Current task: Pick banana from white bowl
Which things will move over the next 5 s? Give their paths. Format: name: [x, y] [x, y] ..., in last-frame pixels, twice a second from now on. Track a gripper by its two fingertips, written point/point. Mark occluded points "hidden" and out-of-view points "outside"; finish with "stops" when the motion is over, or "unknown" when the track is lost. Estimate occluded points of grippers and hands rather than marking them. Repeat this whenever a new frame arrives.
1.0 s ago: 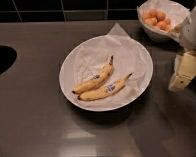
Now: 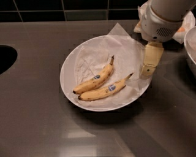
robot gripper: [145, 77]/[136, 31] [129, 75]/[119, 34] [124, 72]/[112, 40] [125, 73]/[110, 38] [121, 74]/[108, 39] [117, 73]/[106, 46] [115, 73]/[105, 52] [110, 75]/[101, 56] [105, 75]/[96, 59] [104, 77]/[95, 62] [104, 79]/[96, 64]

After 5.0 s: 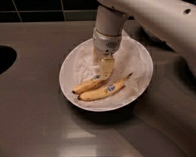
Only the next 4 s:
yellow banana with blue sticker: [96, 80] [96, 80] [96, 80] [97, 80] [97, 81] [95, 79] [94, 76] [92, 73] [94, 71]
robot gripper: [104, 79]/[96, 64] [105, 81]/[97, 67] [106, 83]/[98, 71] [106, 82]/[100, 73] [106, 82]/[101, 74] [105, 80]/[100, 71] [104, 77]/[99, 69] [104, 73]/[98, 65] [105, 71]/[99, 62]

